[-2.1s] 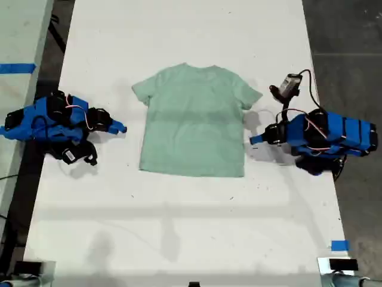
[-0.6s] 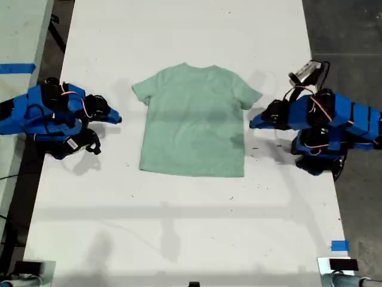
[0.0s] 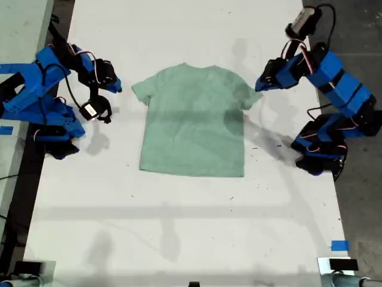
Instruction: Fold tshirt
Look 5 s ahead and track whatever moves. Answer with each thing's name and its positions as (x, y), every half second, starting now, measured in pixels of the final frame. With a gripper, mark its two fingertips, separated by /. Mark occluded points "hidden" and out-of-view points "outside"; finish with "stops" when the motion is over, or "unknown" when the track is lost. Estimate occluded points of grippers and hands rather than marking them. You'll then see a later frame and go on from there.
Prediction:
left gripper: (121, 90)/(119, 91) (118, 75)/(116, 76) (119, 75)/(116, 76) (119, 75)/(117, 77) (119, 76)/(117, 77) (120, 76)/(117, 77) (121, 76)/(119, 78) (122, 77)/(120, 78) (123, 78)/(120, 79) (132, 79)/(124, 81) (162, 75)/(131, 79)
right gripper: (255, 89)/(257, 91) (265, 69)/(267, 71) (253, 81)/(266, 84) (249, 88)/(265, 92) (257, 91)/(263, 93) (247, 89)/(249, 91) (215, 93)/(217, 94) (205, 83)/(226, 89) (236, 72)/(252, 79) (258, 101)/(260, 103) (258, 103)/(260, 105)

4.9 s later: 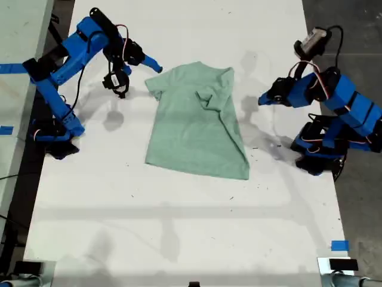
green t-shirt: (196, 122) (196, 122) (194, 121) (187, 116) (186, 115) (187, 115) (181, 115) stops
left gripper: (161, 71)/(130, 75) (164, 88)/(139, 90) (157, 87)/(144, 91) (154, 85)/(151, 87) (177, 81)/(175, 82) (196, 92)/(177, 93) (161, 92)/(143, 90) (162, 100)/(143, 98) (153, 110)/(134, 108) (149, 121)/(129, 118) (145, 132)/(124, 129)
right gripper: (258, 102)/(260, 105) (258, 104)/(259, 106) (257, 105)/(258, 107) (257, 105)/(259, 107) (258, 106)/(259, 108) (257, 109)/(258, 111) (256, 111)/(257, 113) (256, 111)/(257, 114) (245, 112)/(247, 114) (231, 128)/(239, 127) (216, 145)/(231, 140)

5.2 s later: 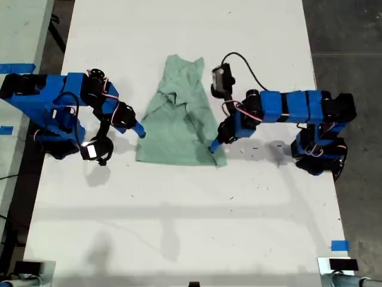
left gripper: (144, 136)/(122, 133) (142, 136)/(121, 133) (142, 136)/(122, 133) (143, 136)/(124, 133) (144, 136)/(124, 133) (144, 136)/(125, 133) (148, 138)/(129, 135) (156, 146)/(139, 145) (151, 148)/(142, 148) (148, 146)/(146, 146) (168, 146)/(166, 147)
right gripper: (211, 151)/(227, 145) (215, 158)/(225, 154) (220, 154)/(222, 154) (205, 147)/(207, 148) (190, 151)/(200, 149) (182, 145)/(202, 143) (191, 132)/(215, 132) (196, 131)/(220, 131) (198, 131)/(222, 131) (200, 132)/(223, 132) (201, 133)/(225, 133)

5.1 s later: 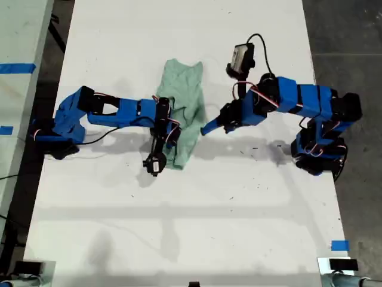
green t-shirt: (178, 113) (181, 113) (183, 113) (184, 114) (184, 114) (183, 115) (183, 122) (183, 133) (185, 120) (188, 109) (190, 104)
left gripper: (172, 146)/(169, 148) (171, 144)/(159, 143) (170, 141)/(148, 138) (173, 142)/(150, 139) (180, 148)/(165, 148) (173, 150)/(166, 150) (167, 155)/(165, 155) (166, 153)/(164, 153) (172, 123)/(168, 123) (179, 102)/(164, 101) (172, 77)/(151, 76)
right gripper: (201, 133)/(225, 133) (202, 133)/(226, 133) (203, 133)/(226, 133) (198, 138)/(221, 138) (190, 149)/(207, 147) (194, 154)/(203, 153) (198, 163)/(200, 163) (196, 160)/(199, 161) (193, 121)/(198, 123) (197, 96)/(212, 100) (211, 75)/(232, 81)

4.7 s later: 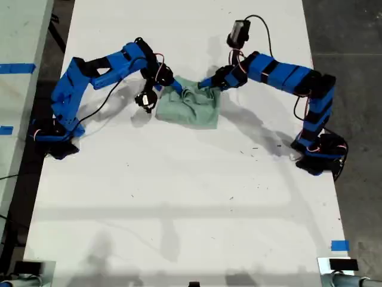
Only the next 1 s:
left gripper: (182, 93)/(162, 91) (165, 67)/(143, 66) (127, 116)/(125, 118)
right gripper: (198, 86)/(218, 90) (220, 68)/(241, 75) (248, 124)/(249, 126)

